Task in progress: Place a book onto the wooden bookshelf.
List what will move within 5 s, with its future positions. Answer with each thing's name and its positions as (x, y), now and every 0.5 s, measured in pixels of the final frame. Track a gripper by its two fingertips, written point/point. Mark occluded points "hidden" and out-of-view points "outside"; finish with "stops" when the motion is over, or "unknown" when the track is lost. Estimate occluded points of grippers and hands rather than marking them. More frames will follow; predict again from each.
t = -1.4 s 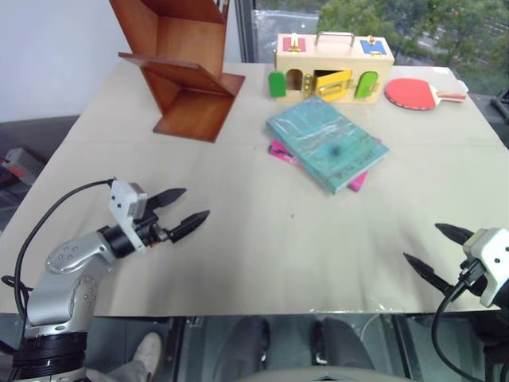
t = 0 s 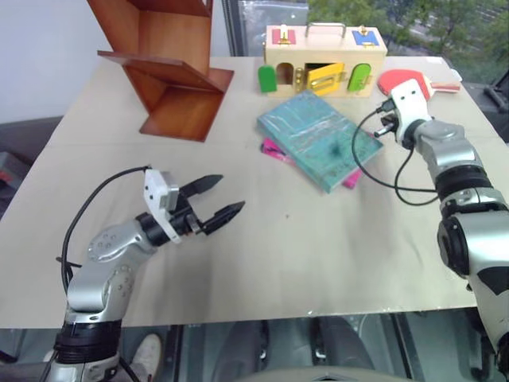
teal plastic-wrapped book: (320, 140) (315, 141) (313, 141) (314, 141) (317, 141) (319, 141) (325, 125) (361, 53) (281, 37) (205, 47) (183, 45)
left gripper: (224, 176)/(245, 201) (222, 178)/(243, 206) (232, 173)/(253, 196) (256, 164)/(273, 180) (290, 154)/(294, 171) (310, 148)/(307, 163) (306, 140)/(306, 146) (316, 79)/(316, 85) (258, 45)/(258, 52) (198, 34)/(198, 49) (173, 18)/(173, 49)
right gripper: (380, 122)/(379, 128) (362, 131)/(361, 136) (367, 143)/(367, 147) (384, 162)/(375, 172) (392, 188)/(365, 216) (396, 201)/(358, 240) (394, 188)/(354, 229) (383, 174)/(345, 217) (361, 165)/(330, 208) (350, 158)/(321, 201) (351, 154)/(321, 197)

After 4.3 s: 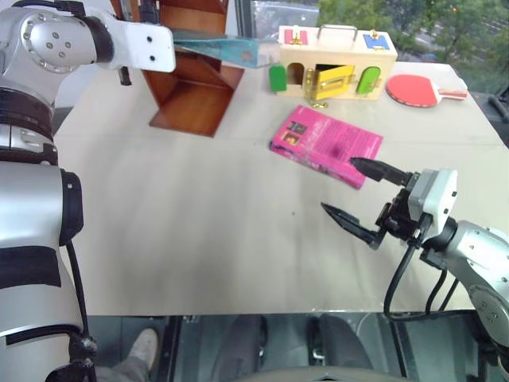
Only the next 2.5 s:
teal plastic-wrapped book: (213, 48) (192, 46) (178, 47) (173, 43) (169, 40) (172, 47)
left gripper: (208, 40)/(208, 49) (183, 24)/(183, 49) (180, 12)/(193, 48) (202, 34)/(217, 53) (224, 65)/(240, 71) (247, 130)/(261, 137)
right gripper: (349, 159)/(321, 202) (350, 155)/(321, 199) (355, 150)/(324, 193) (381, 131)/(341, 175) (398, 124)/(354, 166) (381, 165)/(348, 194)

